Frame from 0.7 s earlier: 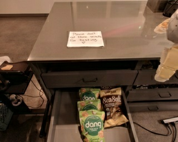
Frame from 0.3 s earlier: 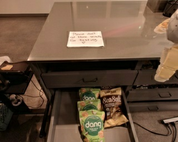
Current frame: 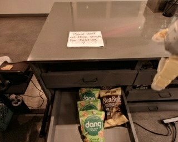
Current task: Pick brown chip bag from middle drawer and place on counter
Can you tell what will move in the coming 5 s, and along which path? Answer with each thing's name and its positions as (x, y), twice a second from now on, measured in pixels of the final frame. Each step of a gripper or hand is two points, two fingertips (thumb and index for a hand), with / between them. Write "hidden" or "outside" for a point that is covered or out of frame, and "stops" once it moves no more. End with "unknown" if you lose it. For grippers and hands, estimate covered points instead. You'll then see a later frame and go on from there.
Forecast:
robot gripper: (152, 39)/(155, 88) (137, 61)/(138, 107) (127, 74)/(127, 116) (122, 79)/(122, 119) (121, 81)/(122, 119) (119, 83)/(118, 117) (118, 85)/(117, 117) (117, 88)/(117, 118) (118, 93)/(120, 121) (118, 95)/(118, 122) (116, 96)/(116, 121)
human hand: outside (1, 138)/(6, 120) outside outside outside (0, 141)/(1, 128) outside outside outside outside outside

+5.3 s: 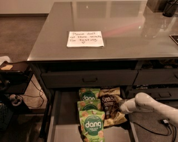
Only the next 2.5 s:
brown Sea Salt chip bag: (112, 107) (112, 106) (112, 105) (114, 107) (115, 109) (117, 110)
robot gripper: (115, 96)/(114, 121) (113, 98)/(113, 116) (112, 101)/(112, 112) (115, 104)/(115, 115) (118, 107)/(119, 117) (120, 109)/(121, 119)

